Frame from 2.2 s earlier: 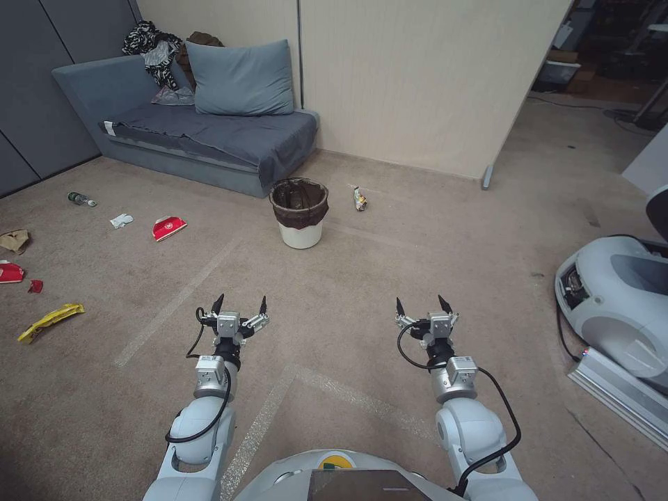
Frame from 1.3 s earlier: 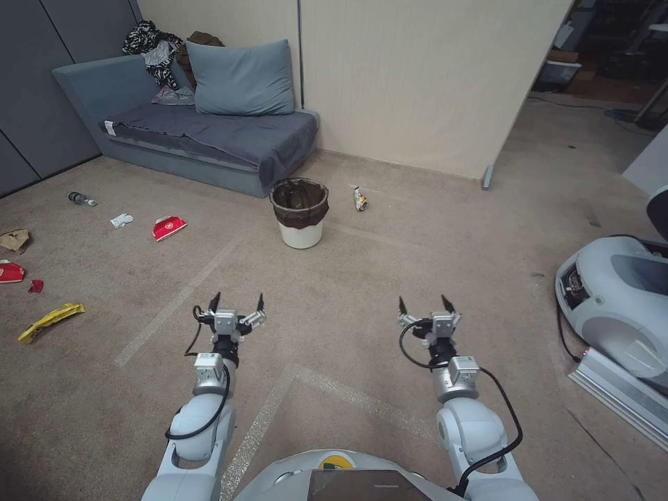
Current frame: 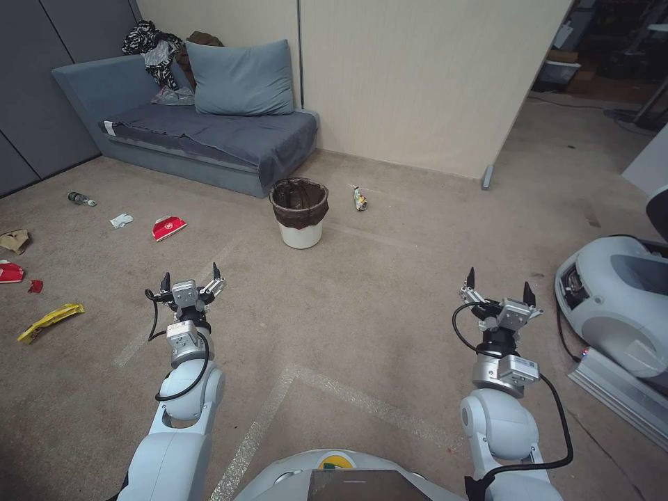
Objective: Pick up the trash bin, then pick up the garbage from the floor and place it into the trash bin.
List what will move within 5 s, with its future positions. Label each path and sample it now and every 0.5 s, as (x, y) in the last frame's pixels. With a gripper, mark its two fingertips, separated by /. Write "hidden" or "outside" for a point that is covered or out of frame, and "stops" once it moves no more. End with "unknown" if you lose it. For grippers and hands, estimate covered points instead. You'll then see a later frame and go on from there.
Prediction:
white trash bin with dark liner: (300, 213) (296, 230) (291, 258) (285, 305) (282, 328) stops
colorful snack wrapper: (359, 198) (360, 211) (364, 232) (370, 264) (373, 280) stops
robot's left gripper: (167, 271)/(213, 261) (171, 269)/(217, 259) (170, 269)/(216, 259) (168, 269)/(215, 258) (163, 267)/(211, 257) (168, 262)/(216, 256) (203, 267)/(245, 266) (226, 293)/(263, 292) (230, 300)/(266, 297) (228, 306)/(263, 302) (227, 315)/(262, 309)
robot's right gripper: (527, 283)/(475, 268) (525, 282)/(474, 267) (522, 281)/(471, 267) (522, 282)/(471, 267) (523, 284)/(472, 269) (522, 285)/(472, 270) (522, 285)/(473, 270) (519, 289)/(471, 273) stops

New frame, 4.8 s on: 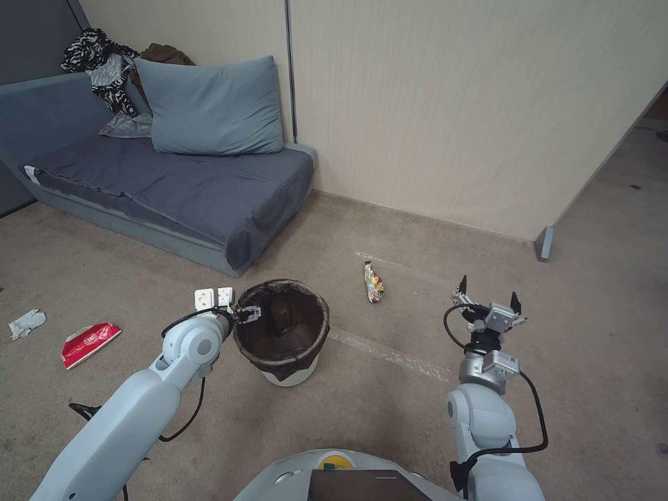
white trash bin with dark liner: (281, 332) (281, 332) (281, 332) (283, 332) (285, 325) (299, 304) (302, 318) (295, 330) (296, 341) (299, 337) (298, 332)
robot's left gripper: (225, 311)/(261, 306) (232, 318)/(263, 313) (244, 322)/(255, 320) (247, 323)/(248, 322) (249, 315)/(250, 314) (263, 283)/(264, 283) (264, 295)/(265, 295) (255, 306)/(256, 306) (254, 320)/(256, 320) (258, 317)/(259, 317) (258, 315)/(259, 315)
robot's right gripper: (514, 293)/(468, 276) (518, 292)/(470, 275) (520, 291)/(472, 274) (522, 294)/(473, 276) (527, 293)/(478, 275) (535, 288)/(484, 271) (531, 285)/(479, 270) stops

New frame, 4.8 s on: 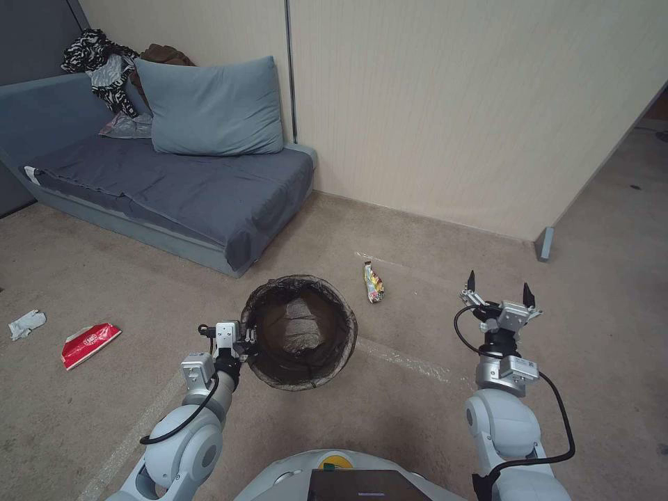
white trash bin with dark liner: (299, 333) (297, 330) (296, 329) (296, 329) (299, 326) (300, 326) (297, 323) (295, 319) stops
colorful snack wrapper: (374, 283) (376, 291) (379, 307) stops
robot's left gripper: (258, 316)/(259, 316) (257, 314)/(258, 314) (255, 311)/(257, 311) (255, 312)/(256, 312) (258, 308)/(259, 308) (259, 308)/(260, 308) (257, 307)/(258, 307) (251, 303)/(252, 302) stops
robot's right gripper: (528, 285)/(476, 271) (526, 284)/(475, 271) (525, 282)/(474, 269) (526, 284)/(475, 270) (522, 279)/(472, 268) (502, 275)/(458, 267) (467, 278)/(431, 277) (421, 287)/(391, 289) (394, 301)/(366, 305) stops

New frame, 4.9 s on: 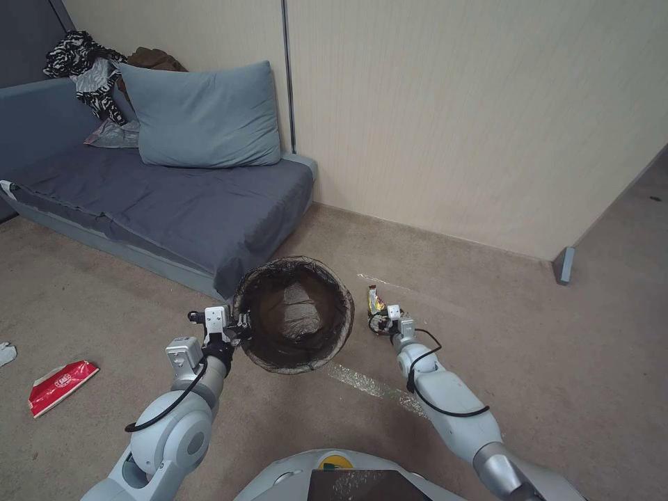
white trash bin with dark liner: (293, 315) (294, 315) (294, 314) (294, 313) (295, 311) (299, 312) (307, 321) (312, 326) (312, 325) (309, 321) (305, 318)
colorful snack wrapper: (379, 311) (379, 311) (379, 311) (379, 311) (375, 312) (377, 303) (406, 259) (419, 202) (375, 199) (332, 252) (306, 292)
robot's left gripper: (251, 300)/(252, 300) (251, 299)/(252, 299) (251, 298)/(252, 298) (251, 298)/(252, 298) (251, 297)/(252, 296) (255, 295)/(256, 295) (264, 304)/(265, 303) (271, 309)/(272, 309) (272, 308)/(273, 308) (268, 304)/(269, 304) (265, 301)/(267, 301)
robot's right gripper: (394, 306)/(367, 310) (394, 305)/(367, 308) (394, 310)/(367, 313) (391, 310)/(368, 312) (381, 313)/(374, 314) (382, 307)/(382, 307) (411, 266)/(411, 266) (452, 203)/(451, 203) (396, 204)/(396, 204) (335, 266)/(335, 266) (317, 294)/(317, 295)

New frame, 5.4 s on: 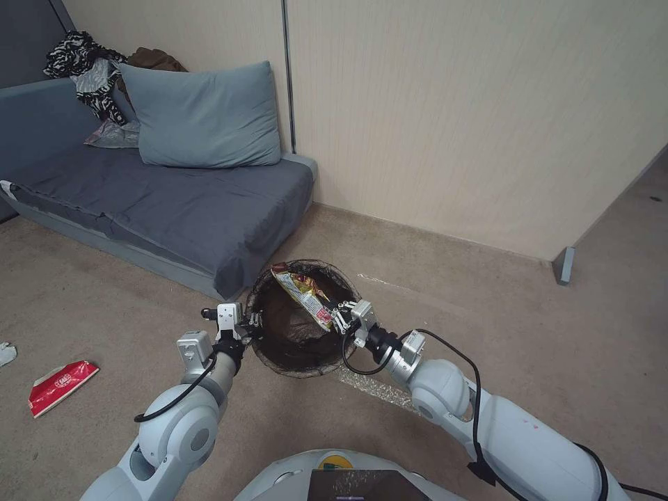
white trash bin with dark liner: (304, 317) (305, 318) (302, 317) (298, 312) (294, 310) stops
colorful snack wrapper: (305, 295) (302, 319) (299, 322) (294, 318) (290, 315) stops
robot's left gripper: (264, 300)/(265, 300) (265, 301)/(266, 301) (263, 303)/(265, 302) (256, 296)/(257, 296) (251, 295)/(252, 295) stops
robot's right gripper: (318, 296)/(317, 296) (326, 285)/(309, 301) (368, 247)/(332, 271) (465, 237)/(420, 241) (474, 267)/(427, 265) (469, 273)/(423, 272) (465, 278)/(420, 277) (463, 276)/(418, 275) stops

